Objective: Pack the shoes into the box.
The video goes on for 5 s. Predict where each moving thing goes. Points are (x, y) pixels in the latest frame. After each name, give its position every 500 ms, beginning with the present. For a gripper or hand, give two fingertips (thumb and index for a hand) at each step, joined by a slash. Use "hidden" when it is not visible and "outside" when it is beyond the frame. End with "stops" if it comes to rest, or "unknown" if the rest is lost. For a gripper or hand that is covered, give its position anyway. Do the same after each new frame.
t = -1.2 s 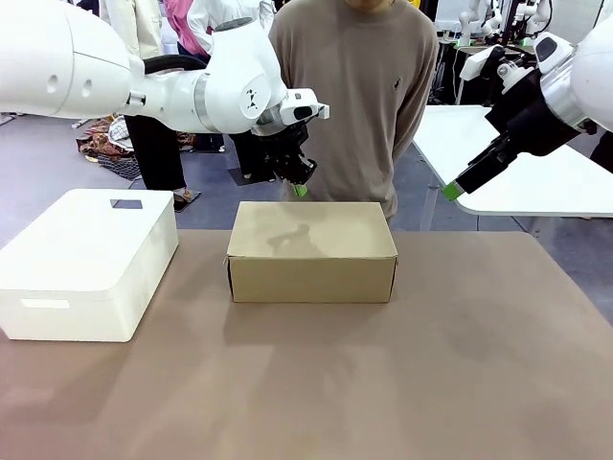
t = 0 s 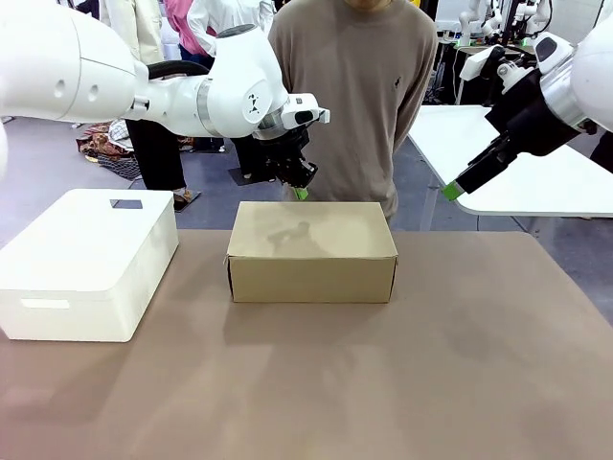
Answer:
brown cardboard shoebox: (312, 252) (312, 252) (312, 252) (312, 252) (312, 252) (312, 252) (394, 205) (464, 167) (487, 165) (500, 164) (500, 164)
hand on the left: outside outside outside (255, 217)/(247, 223) (211, 204)/(213, 219) (243, 205)/(233, 225) (342, 181)/(345, 206) (426, 163)/(440, 191) (447, 171)/(466, 194) (423, 189)/(434, 204) (369, 208)/(364, 217)
hand on the right: outside outside outside (410, 221)/(415, 226) (399, 201)/(411, 223) (375, 205)/(391, 227) (412, 156)/(423, 167) (439, 118)/(448, 119) (428, 125)/(442, 119) (421, 129)/(438, 119) outside
robot's left gripper: (302, 197)/(302, 197) (287, 195)/(287, 195) (252, 200)/(246, 197) (205, 206)/(188, 191) (201, 220)/(182, 197) (206, 218)/(186, 197) stops

